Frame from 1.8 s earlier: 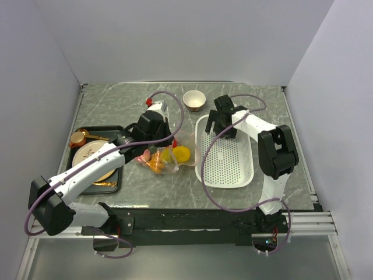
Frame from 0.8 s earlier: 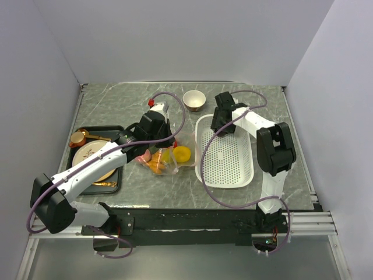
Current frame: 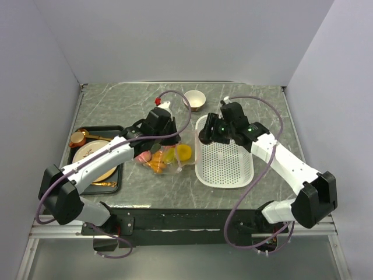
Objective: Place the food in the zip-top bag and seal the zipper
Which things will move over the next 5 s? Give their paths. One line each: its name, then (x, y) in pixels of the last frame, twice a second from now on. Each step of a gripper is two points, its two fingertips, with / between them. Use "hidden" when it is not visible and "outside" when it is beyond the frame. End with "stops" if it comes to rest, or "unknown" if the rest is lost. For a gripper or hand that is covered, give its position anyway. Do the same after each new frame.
dark purple round fruit: (205, 136) (194, 144) (186, 142) (185, 145) (186, 149) (186, 149) (186, 149) (187, 148) (177, 147) (156, 151) (157, 158)
clear zip-top bag of fruit: (167, 152) (167, 150) (166, 148) (165, 146) (165, 145) (165, 145) (165, 145) (165, 145) (170, 138) (160, 136) (161, 142)
robot's left gripper: (180, 138)/(180, 138) (184, 134)/(184, 134) (181, 131)/(181, 131) (178, 129)/(178, 129) (170, 125)/(170, 125) (170, 126)/(170, 126) (171, 126)/(171, 126) (171, 126)/(171, 126) (170, 125)/(170, 125) (146, 108)/(146, 108) (160, 120)/(160, 120)
robot's right gripper: (200, 136)/(212, 139) (190, 143)/(202, 145) (178, 143)/(189, 144) (179, 136)/(196, 139) (198, 133)/(208, 136) (197, 144)/(206, 147) (195, 148)/(203, 150) (195, 152)/(199, 153) (191, 137)/(191, 137) (182, 115)/(182, 115) (181, 129)/(181, 129)

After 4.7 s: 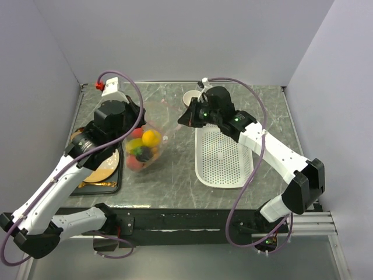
dark purple round fruit: (144, 155) (164, 159) (165, 160) (166, 160) (166, 160) (166, 160) (166, 161) stops
clear zip-top bag of fruit: (152, 136) (165, 144) (166, 145) (166, 145) (166, 144) (167, 145) (169, 146) (169, 146) stops
white perforated basket: (224, 151) (224, 151) (224, 151) (224, 151) (226, 151) (236, 150) stops
robot's left gripper: (144, 109)/(144, 109) (171, 133)/(171, 133) (175, 131)/(175, 131) (173, 129)/(173, 129) (172, 130)/(172, 130) (175, 131)/(175, 131) (180, 133)/(180, 133) (182, 133)/(182, 133) (192, 135)/(192, 135) (182, 133)/(195, 131) (159, 148)/(173, 147)
robot's right gripper: (179, 121)/(179, 121) (187, 139)/(188, 140) (201, 142)/(210, 145) (192, 156)/(192, 156) (194, 149)/(194, 149) (201, 148)/(206, 149) (195, 141)/(205, 144) (196, 142)/(196, 142) (193, 141)/(193, 141) (195, 141)/(195, 141) (197, 141)/(197, 141)

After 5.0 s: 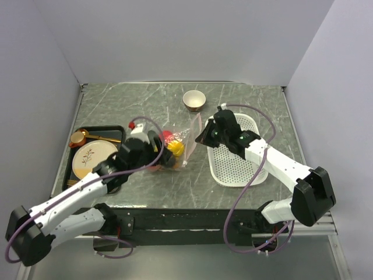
clear zip-top bag of fruit: (172, 146) (173, 144) (174, 144) (176, 145) (177, 146) (178, 147) stops
robot's left gripper: (158, 154)/(172, 152) (166, 165)/(178, 168) (175, 168)/(186, 164) (173, 177)/(179, 168) (181, 170)/(185, 160) (188, 169)/(189, 158) (190, 166)/(191, 163) stops
robot's right gripper: (196, 140)/(196, 140) (197, 136)/(197, 136) (198, 140)/(198, 140) (200, 141)/(200, 141) (201, 141)/(201, 141) (202, 142)/(202, 142) (203, 146)/(203, 146) (202, 144)/(210, 148) (199, 165)/(205, 168) (192, 168)/(196, 170) (192, 167)/(196, 169)

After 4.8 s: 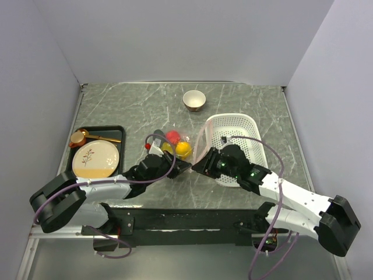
robot's left gripper: (191, 164)/(191, 164) (191, 165)/(191, 164) (191, 165)/(191, 164) (186, 171)/(188, 168) (186, 169)/(188, 164) (186, 168)/(187, 163) (187, 167)/(188, 163) (191, 165)/(192, 161) (192, 165)/(192, 163) (192, 164)/(192, 164) (190, 168)/(190, 168)

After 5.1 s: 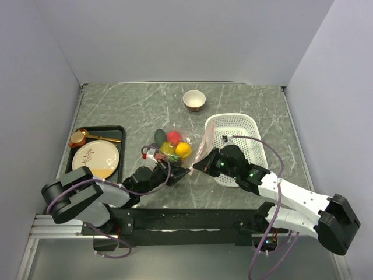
robot's left gripper: (189, 170)/(189, 170) (184, 169)/(184, 169) (180, 169)/(180, 169) (176, 168)/(176, 168) (172, 169)/(174, 167) (185, 166)/(190, 161) (192, 165)/(193, 164) (192, 164)/(192, 164) (184, 168)/(184, 168) (180, 170)/(180, 170) (177, 172)/(177, 172)
robot's right gripper: (195, 165)/(195, 165) (196, 160)/(196, 160) (200, 157)/(200, 157) (206, 149)/(206, 149) (212, 143)/(212, 143) (210, 143)/(210, 143) (209, 143)/(209, 143) (209, 143)/(209, 143) (209, 144)/(209, 144) (214, 141)/(214, 141) (220, 139)/(220, 139)

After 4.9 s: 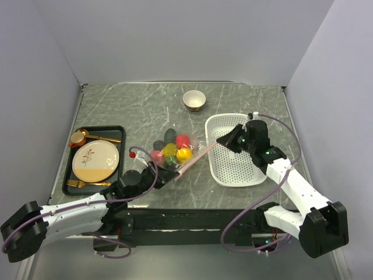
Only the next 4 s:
robot's left gripper: (178, 172)/(178, 172) (177, 173)/(177, 173) (176, 173)/(176, 173) (168, 170)/(179, 165) (159, 153)/(176, 150) (159, 141)/(178, 141) (154, 136)/(173, 135) (151, 122)/(171, 120) (134, 117)/(154, 113)
robot's right gripper: (219, 140)/(219, 140) (221, 139)/(221, 139) (220, 139)/(220, 139) (219, 136)/(222, 137) (234, 123)/(250, 132) (244, 138)/(262, 147) (234, 148)/(251, 156) (233, 148)/(248, 157) (236, 144)/(252, 152)

